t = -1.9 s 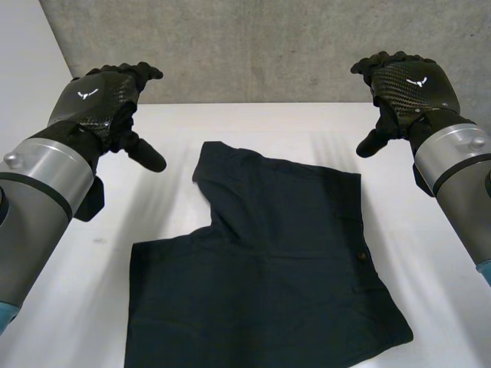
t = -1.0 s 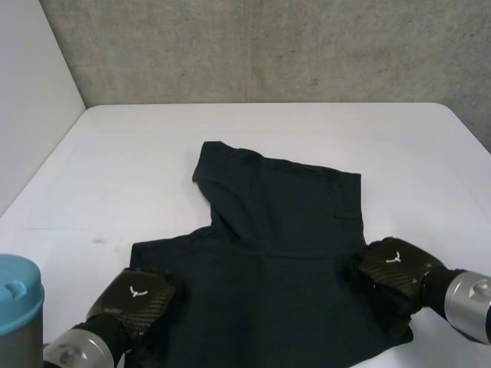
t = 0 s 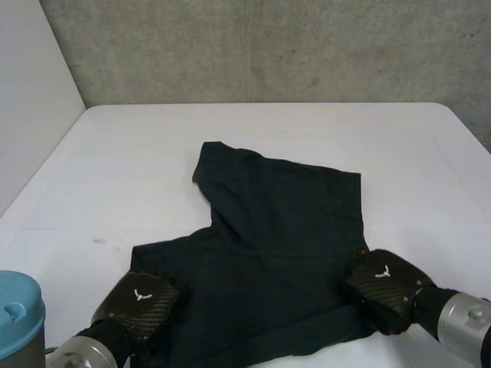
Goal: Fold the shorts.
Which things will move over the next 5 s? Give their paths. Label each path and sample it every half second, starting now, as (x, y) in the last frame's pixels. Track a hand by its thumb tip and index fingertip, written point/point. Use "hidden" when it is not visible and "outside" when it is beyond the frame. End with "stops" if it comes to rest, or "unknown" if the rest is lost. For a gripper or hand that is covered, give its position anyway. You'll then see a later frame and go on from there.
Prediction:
dark shorts: (262, 271) (258, 263) (260, 255) (264, 252) (266, 247) (265, 213) (258, 67) (254, 172) (252, 255) (251, 252) (250, 249)
left robot hand: (159, 366)/(183, 305) (167, 366)/(184, 331) (165, 359)/(181, 335) (167, 328)/(182, 302) (170, 297)/(184, 269) (170, 212)/(183, 193) (124, 44)/(134, 21) (130, 214)/(151, 176) (139, 339)/(168, 289) (161, 282)/(182, 240) (182, 226)/(196, 191)
right robot hand: (374, 326)/(351, 300) (355, 290)/(335, 268) (362, 292)/(346, 265) (364, 321)/(337, 279) (366, 343)/(334, 292) (367, 216)/(353, 195) (369, 73)/(355, 48) (375, 219)/(351, 193) (379, 334)/(347, 307) (376, 326)/(344, 298) (372, 318)/(341, 290)

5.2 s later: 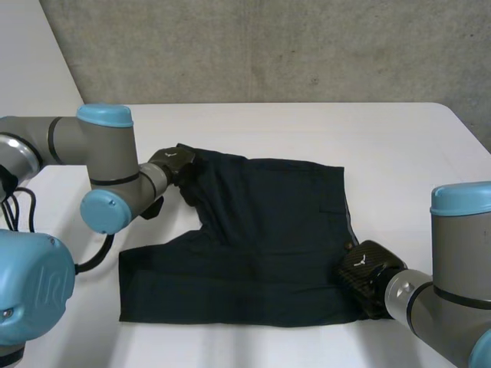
dark shorts: (250, 248) (250, 247) (249, 246) (247, 244) (245, 242) (245, 242) (245, 242) (245, 242) (245, 242) (255, 247) (267, 253)
left robot hand: (190, 203)/(202, 172) (180, 195)/(190, 172) (167, 181)/(176, 167) (151, 160)/(157, 146) (161, 188)/(166, 158) (161, 219)/(165, 194) (153, 226)/(160, 200) (142, 217)/(151, 188) (163, 268)/(175, 236) (147, 277)/(158, 252) (119, 271)/(128, 255)
right robot hand: (371, 315)/(340, 286) (371, 316)/(339, 286) (371, 318)/(337, 287) (371, 318)/(337, 287) (371, 320)/(337, 288) (371, 320)/(337, 289) (371, 320)/(337, 289) (371, 320)/(337, 289) (373, 319)/(340, 287) (389, 305)/(361, 275) (409, 288)/(387, 260)

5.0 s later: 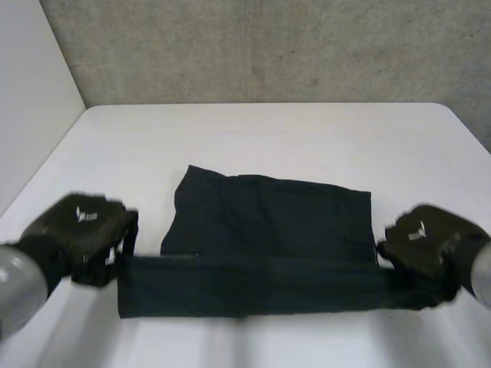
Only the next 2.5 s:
dark shorts: (267, 253) (269, 243) (271, 232) (276, 225) (286, 231) (268, 241)
left robot hand: (119, 271)/(128, 255) (139, 254)/(153, 227) (158, 238)/(177, 199) (173, 223)/(194, 170) (176, 210)/(192, 138) (212, 184)/(228, 109)
right robot hand: (409, 288)/(387, 260) (397, 275)/(378, 250) (385, 262)/(368, 240) (358, 247)/(342, 227) (292, 222)/(272, 190) (307, 195)/(278, 122)

